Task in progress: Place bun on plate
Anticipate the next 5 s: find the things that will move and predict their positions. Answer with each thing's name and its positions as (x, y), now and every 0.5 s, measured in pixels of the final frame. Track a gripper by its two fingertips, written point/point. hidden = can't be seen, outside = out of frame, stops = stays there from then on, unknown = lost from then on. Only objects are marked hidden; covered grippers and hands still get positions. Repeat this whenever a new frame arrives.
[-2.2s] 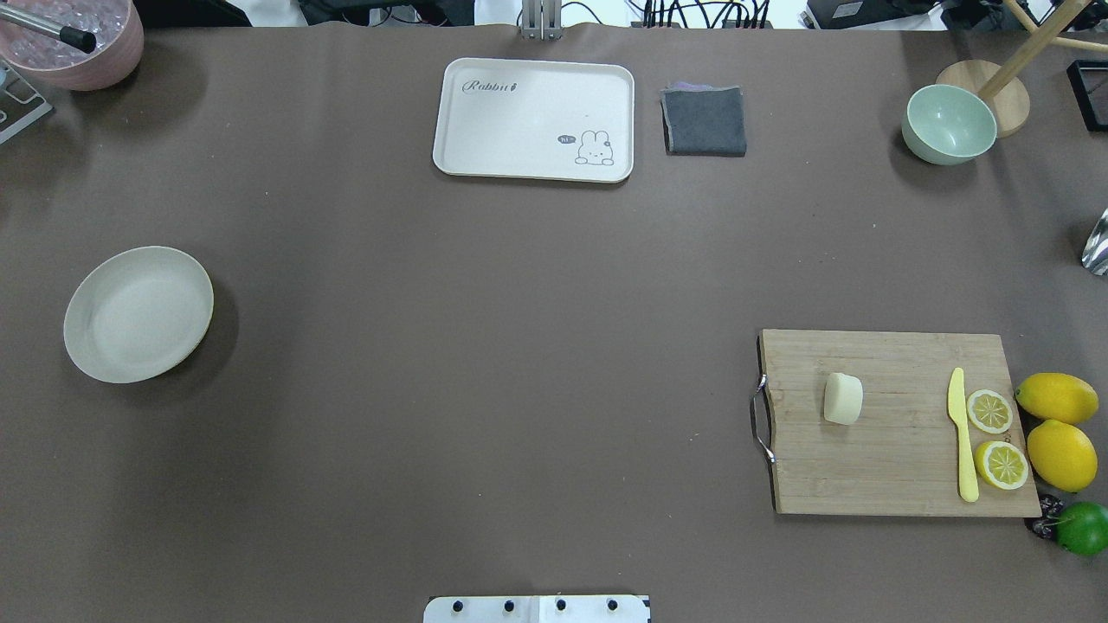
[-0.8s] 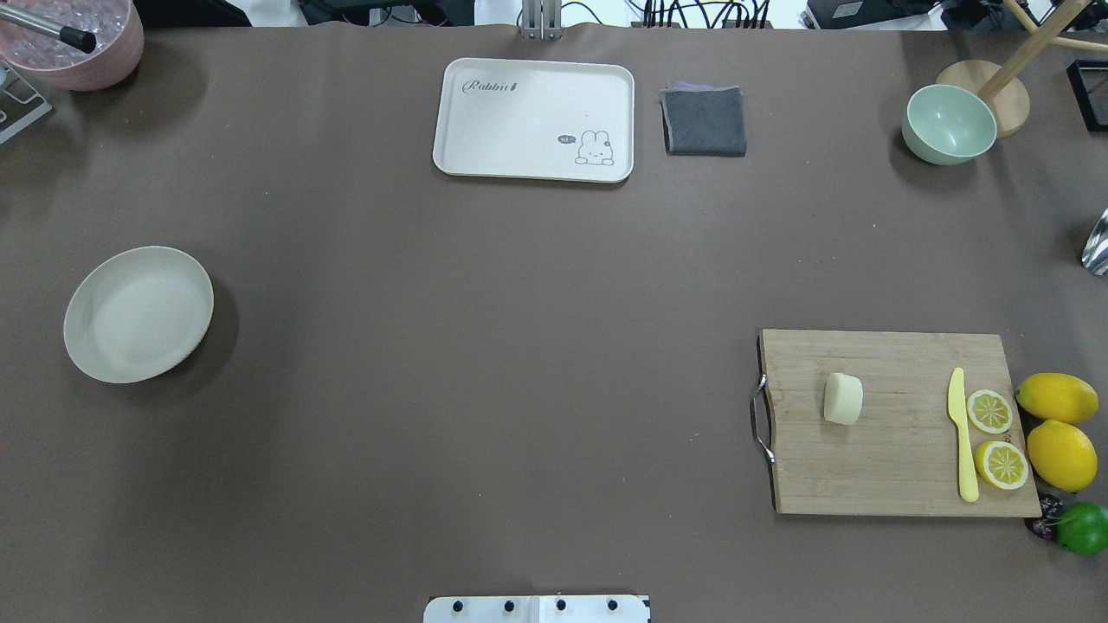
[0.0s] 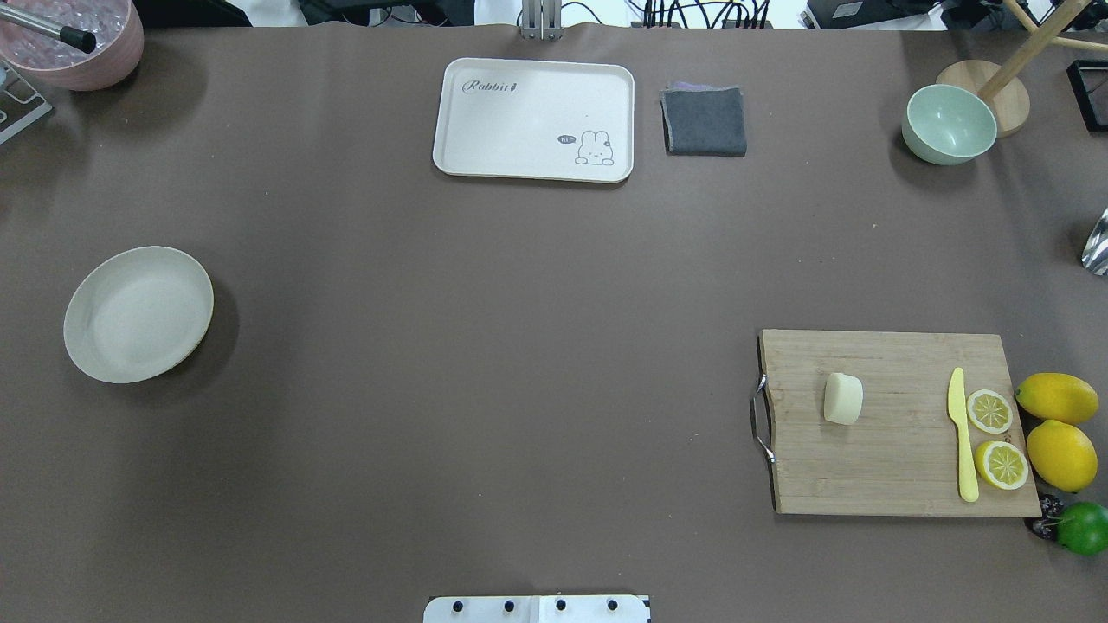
round cream plate: (138, 313) (138, 313) (138, 313) (138, 313) (138, 313) (138, 313) (140, 310) (142, 307) (143, 304) (192, 255) (287, 222)
robot's left gripper: outside outside outside outside outside (18, 256)/(72, 265) (59, 282)/(107, 290) (86, 292)/(93, 293) (85, 297)/(88, 297) (98, 243)/(100, 243) (221, 226)/(224, 226)
robot's right gripper: outside outside outside outside outside outside outside outside outside outside (972, 239)/(1042, 242)

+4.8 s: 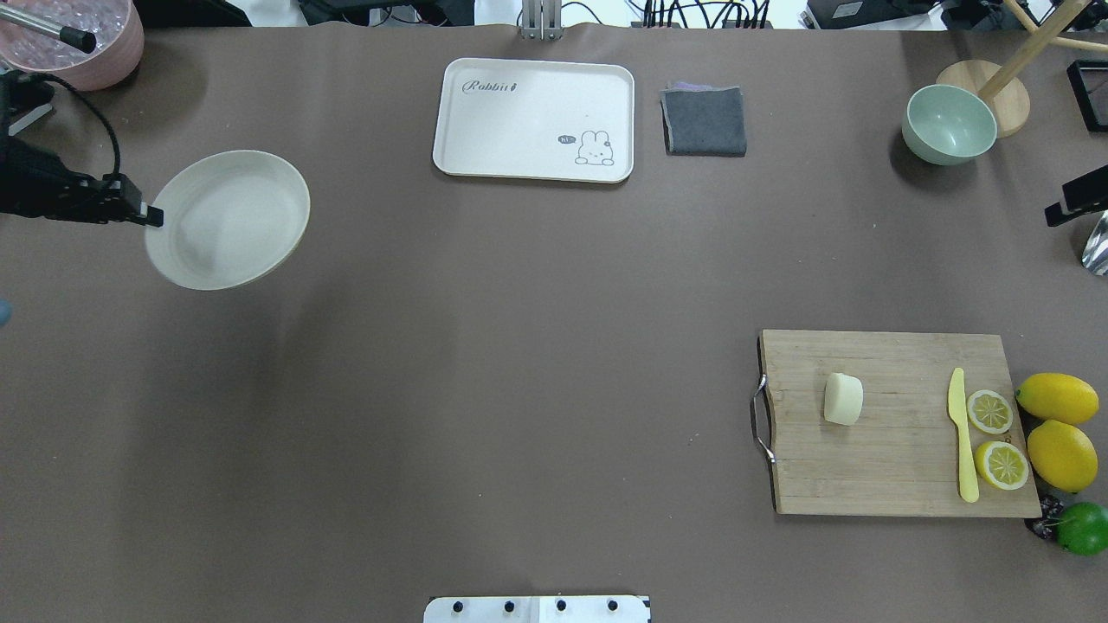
round cream plate: (227, 220) (359, 227) (447, 248) (495, 270) (510, 290) (516, 307) (536, 364) (552, 411) stops
white steamed bun: (843, 398) (843, 398) (843, 398) (843, 398) (842, 398) (836, 397) (814, 381) (784, 365) (715, 359) (642, 388) hidden
robot's left gripper: (162, 221)/(164, 221) (290, 231)/(292, 230) (377, 255)/(380, 254) (417, 278)/(420, 277) (434, 299)/(437, 298) (439, 310)/(442, 309) (459, 353)/(462, 353) (476, 412)/(481, 411) (405, 317)/(452, 309) (307, 236)/(373, 235) (262, 205)/(329, 205)
robot's right gripper: (1047, 220)/outside (890, 278)/(959, 281) (810, 337)/(877, 343) (805, 382)/(871, 389) (815, 401)/(875, 409) (818, 403)/(845, 407) (819, 397)/(827, 399) (774, 375)/(782, 376) (707, 363)/(713, 364) (617, 397)/(624, 398) (559, 409)/(565, 409)

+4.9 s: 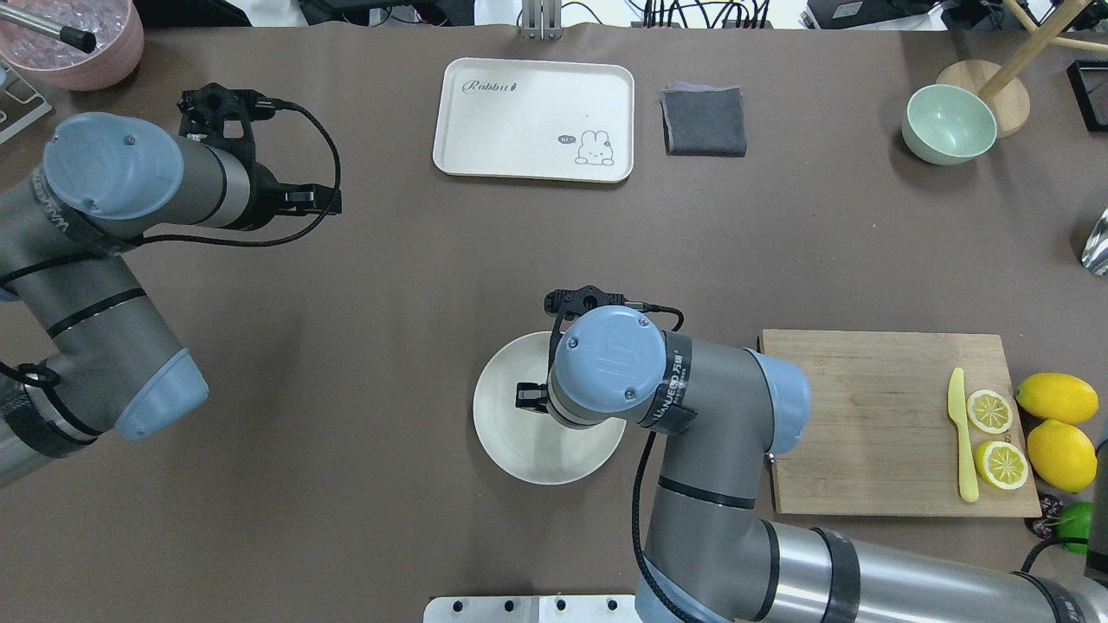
robot's left gripper: (265, 206)/(332, 207) (250, 203)/(317, 204) (249, 201)/(316, 203) (248, 203)/(314, 206) (239, 195)/(306, 198) (127, 167)/(199, 175) outside outside outside outside outside
robot's right gripper: (564, 407)/(571, 408) (543, 413)/(576, 415) (521, 412)/(589, 417) (527, 395)/(596, 401) (618, 285)/(690, 296) (862, 190)/(940, 190) outside outside outside outside outside

